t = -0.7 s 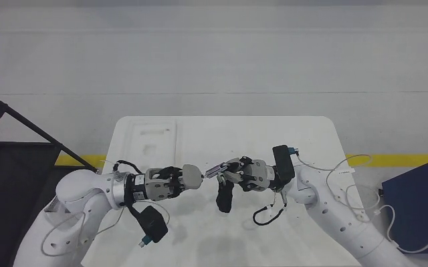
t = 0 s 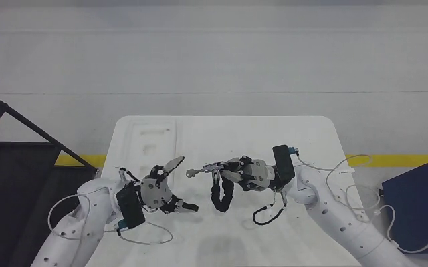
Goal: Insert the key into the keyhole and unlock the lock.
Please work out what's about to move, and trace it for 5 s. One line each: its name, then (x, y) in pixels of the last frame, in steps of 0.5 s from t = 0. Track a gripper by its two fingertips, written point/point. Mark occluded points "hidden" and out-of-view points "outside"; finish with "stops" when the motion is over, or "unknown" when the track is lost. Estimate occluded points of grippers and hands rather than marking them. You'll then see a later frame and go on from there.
black sleeved chain lock: (221, 186) (229, 180) (229, 179) (221, 181) (225, 179) (228, 178) (226, 178) (227, 180) (231, 180) (231, 196) (233, 203)
small silver key: (194, 172) (201, 164) (202, 162) (198, 165) (199, 165) (201, 163) (202, 165) (204, 172) (208, 178) (207, 177) (204, 172)
robot's left gripper: (182, 158)/(198, 212) (154, 133)/(163, 184) (162, 135)/(153, 168) (183, 143)/(162, 152) (196, 158)/(178, 165) (199, 162)/(188, 165) (200, 163)/(199, 164) (207, 172)/(207, 173) (214, 181)/(215, 182) (215, 176)/(215, 177) (207, 161)/(216, 189)
robot's right gripper: (220, 171)/(220, 170) (231, 163)/(231, 162) (228, 164)/(228, 163) (225, 165)/(225, 164) (225, 165)/(225, 164) (227, 162)/(227, 161) (226, 163)/(226, 162) (226, 165)/(226, 164) stops

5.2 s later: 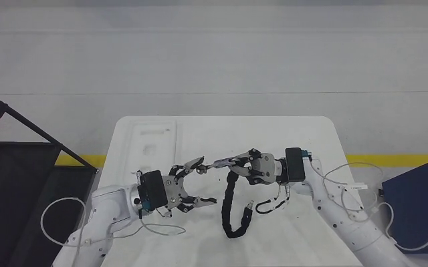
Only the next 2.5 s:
black sleeved chain lock: (233, 202) (237, 189) (239, 184) stops
small silver key: (203, 169) (216, 148) (220, 144) (223, 152) (217, 153) (214, 148)
robot's left gripper: (202, 157)/(216, 206) (179, 141)/(200, 195) stops
robot's right gripper: (228, 165)/(228, 164) (240, 148)/(241, 147) (239, 130)/(239, 129) (232, 151)/(233, 151) (234, 158)/(234, 157) (236, 158)/(249, 137)

